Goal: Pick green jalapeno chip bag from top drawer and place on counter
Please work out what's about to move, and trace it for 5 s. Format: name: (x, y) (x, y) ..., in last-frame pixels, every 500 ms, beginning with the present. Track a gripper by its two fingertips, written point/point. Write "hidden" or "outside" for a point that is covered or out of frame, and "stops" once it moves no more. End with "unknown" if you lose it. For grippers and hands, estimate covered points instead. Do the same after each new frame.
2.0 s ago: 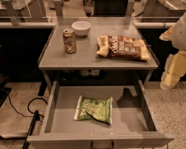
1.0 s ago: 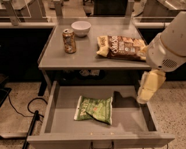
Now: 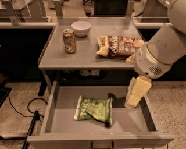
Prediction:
robot gripper: (129, 107)/(126, 61) (114, 117)/(115, 72) (103, 121)/(105, 78) (100, 126)/(103, 85) (97, 126)/(101, 89) (95, 124)/(98, 88) (93, 124)/(96, 91) (93, 126)/(96, 94) (93, 126)/(96, 98) (93, 118)/(94, 106) (93, 114)/(93, 108)

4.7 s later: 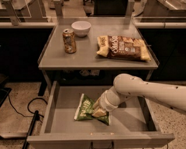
green jalapeno chip bag: (93, 110) (93, 110) (93, 109) (97, 103) (100, 96) (104, 89) (108, 83) (115, 69) (113, 60) (112, 45) (115, 29)
robot gripper: (93, 115)/(93, 108) (93, 114)/(94, 108) (93, 112)/(94, 108) (97, 104)/(98, 101) (100, 96)/(101, 92) (103, 88)/(104, 84) (108, 81)/(108, 77) (114, 66)/(115, 61) (112, 56)/(113, 53) (110, 41)/(111, 37) (113, 25)/(114, 22)

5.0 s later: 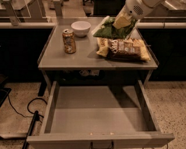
green jalapeno chip bag: (115, 29) (112, 27) (111, 23) (111, 19) (112, 16) (122, 17) (137, 19) (136, 20) (134, 21) (133, 23) (129, 25)
robot gripper: (113, 25)/(114, 22) (110, 23)/(111, 20) (108, 20)/(109, 17) (108, 16)/(109, 13) (109, 13)/(110, 10) (118, 13)/(119, 11) (133, 16)/(133, 14) (132, 17)/(133, 14) (131, 18)/(132, 16) (129, 20)/(130, 17) (126, 22)/(127, 19)

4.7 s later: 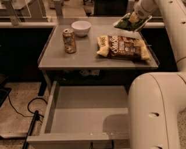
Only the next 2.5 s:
green jalapeno chip bag: (132, 23) (128, 25) (123, 28) (120, 29) stops
robot gripper: (129, 20)/(130, 18) (125, 23)/(126, 20) (121, 25)/(122, 22) (118, 27)/(119, 24) stops

